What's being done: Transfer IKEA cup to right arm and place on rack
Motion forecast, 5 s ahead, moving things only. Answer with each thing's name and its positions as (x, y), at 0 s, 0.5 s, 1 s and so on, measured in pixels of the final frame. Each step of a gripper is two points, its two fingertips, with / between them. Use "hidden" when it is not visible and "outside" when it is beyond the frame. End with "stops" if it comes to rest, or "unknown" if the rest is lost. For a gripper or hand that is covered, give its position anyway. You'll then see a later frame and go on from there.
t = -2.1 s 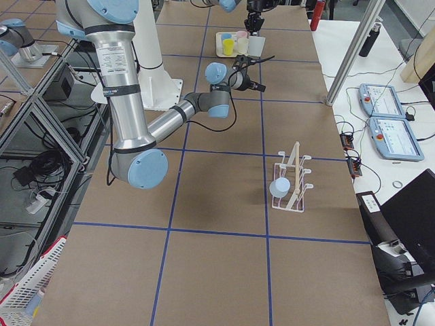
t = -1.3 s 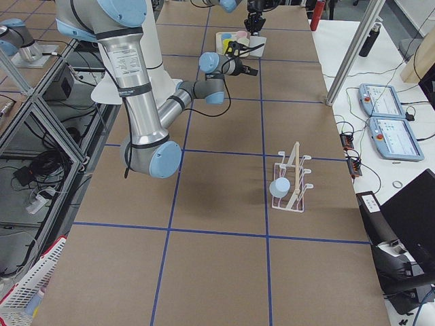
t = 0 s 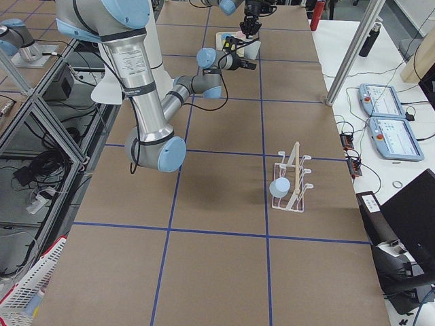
grey cup: (252, 50) (251, 50) (250, 48) (249, 44) (247, 42) (246, 41) (245, 42) (244, 43) (243, 45) stops
robot's left gripper: (248, 45)/(248, 45) (247, 45)/(247, 45) (246, 45)/(246, 45) (244, 38)/(245, 38) (243, 37)/(244, 37) (243, 37)/(243, 37) (243, 38)/(243, 38) (241, 39)/(241, 39) (239, 41)/(239, 41) stops
robot's right gripper: (241, 62)/(255, 66) (241, 60)/(255, 64) (240, 59)/(254, 63) (238, 59)/(252, 63) (236, 55)/(251, 60) (236, 54)/(250, 59) (235, 54)/(249, 59) (234, 53)/(248, 58) stops

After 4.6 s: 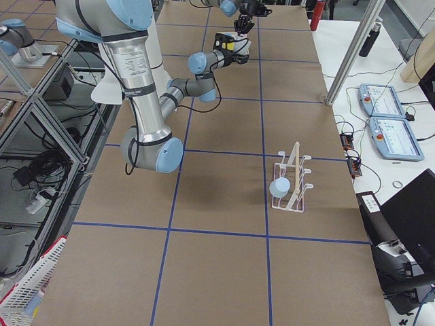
grey cup: (243, 46) (243, 47) (243, 47) (244, 50) (250, 63) (266, 83) (278, 103) (287, 122) (290, 138) (291, 150) (287, 156)
robot's left gripper: (238, 43)/(238, 43) (238, 43)/(239, 43) (237, 42)/(241, 42) (240, 33)/(250, 33) (247, 34)/(258, 33) (254, 38)/(264, 39) (254, 37)/(260, 41) (252, 34)/(256, 38) (249, 33)/(253, 37) stops
robot's right gripper: (235, 52)/(248, 56) (237, 52)/(247, 56) (237, 52)/(246, 56) (237, 55)/(247, 58) (244, 71)/(253, 74) (258, 92)/(267, 95) (272, 109)/(282, 108) (281, 131)/(293, 123) (291, 142)/(303, 130) (290, 156)/(302, 146) (286, 160)/(298, 151)

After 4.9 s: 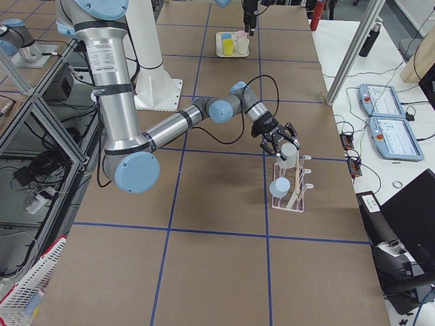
grey cup: (287, 156) (286, 158) (284, 160) (283, 161) (283, 163) (283, 165) (283, 167) (281, 170) stops
robot's right gripper: (286, 160)/(298, 150) (284, 162)/(296, 153) (283, 164)/(294, 155) (282, 166)/(294, 157) (283, 167)/(294, 158) (283, 169)/(294, 161) (280, 172)/(295, 160) (280, 170)/(296, 158) (281, 154)/(297, 140) (273, 140)/(291, 129) (268, 121)/(284, 120)

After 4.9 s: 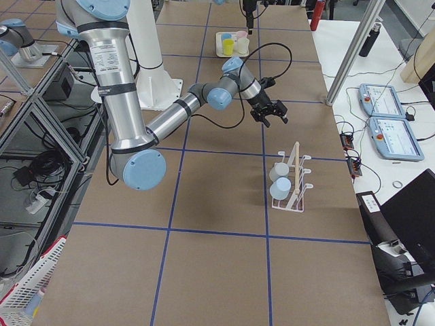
pink cup: (241, 38) (241, 38) (241, 38) (241, 38) (241, 38) (241, 38) (241, 38) (241, 36) (242, 32) (242, 27) (245, 22)
robot's left gripper: (248, 27)/(250, 34) (242, 24)/(241, 32) (242, 24)/(239, 31) (244, 25)/(243, 31) (243, 26)/(243, 32) (241, 28)/(241, 33) (241, 29)/(240, 34) (241, 32)/(240, 33) (240, 31)/(240, 31) (242, 23)/(242, 23) (243, 14)/(243, 14)
robot's right gripper: (269, 126)/(286, 122) (266, 110)/(279, 114) (264, 101)/(275, 109) (263, 100)/(274, 108) stops

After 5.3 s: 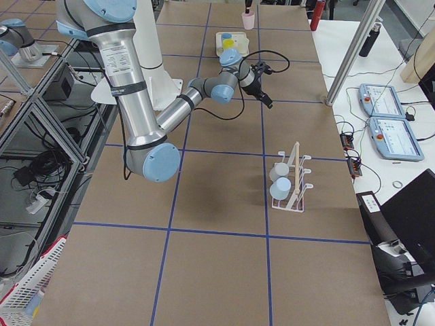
pink cup: (248, 20) (252, 23) (256, 27) (260, 31) (258, 33) (254, 36) (247, 41) (245, 43) (244, 44) stops
robot's left gripper: (247, 13)/(247, 13) (250, 17)/(250, 17) (251, 22)/(251, 22) (255, 25)/(256, 25) (254, 25)/(254, 25) (249, 29)/(249, 29) (243, 34)/(243, 34) (240, 35)/(240, 36) (240, 36)/(240, 36) (240, 36)/(240, 36) (236, 32)/(247, 33)
robot's right gripper: (259, 99)/(270, 107) (258, 86)/(270, 94) (254, 64)/(266, 71) (248, 56)/(260, 61) (242, 51)/(253, 57) (239, 49)/(250, 55) stops

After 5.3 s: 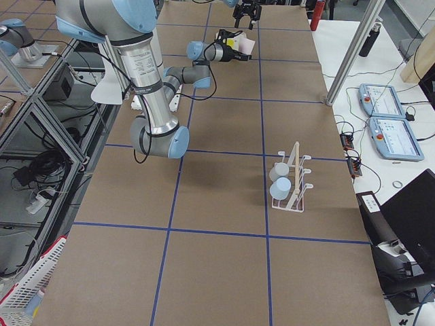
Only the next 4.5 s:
pink cup: (246, 48) (257, 59) (266, 73) (271, 91) (277, 110) (279, 125) (281, 138) (281, 142) (282, 147) (282, 150)
robot's left gripper: (237, 29)/(250, 30) (246, 32)/(257, 33) (252, 34)/(259, 37) (250, 29)/(254, 34) (249, 28)/(252, 34) stops
robot's right gripper: (243, 54)/(250, 57) (252, 67)/(260, 68) (261, 84)/(270, 81) (268, 102)/(279, 95) (276, 117)/(287, 107) (280, 131)/(291, 122) (282, 142)/(293, 134) (283, 146)/(294, 139) (283, 151)/(294, 144) (282, 153)/(293, 145)

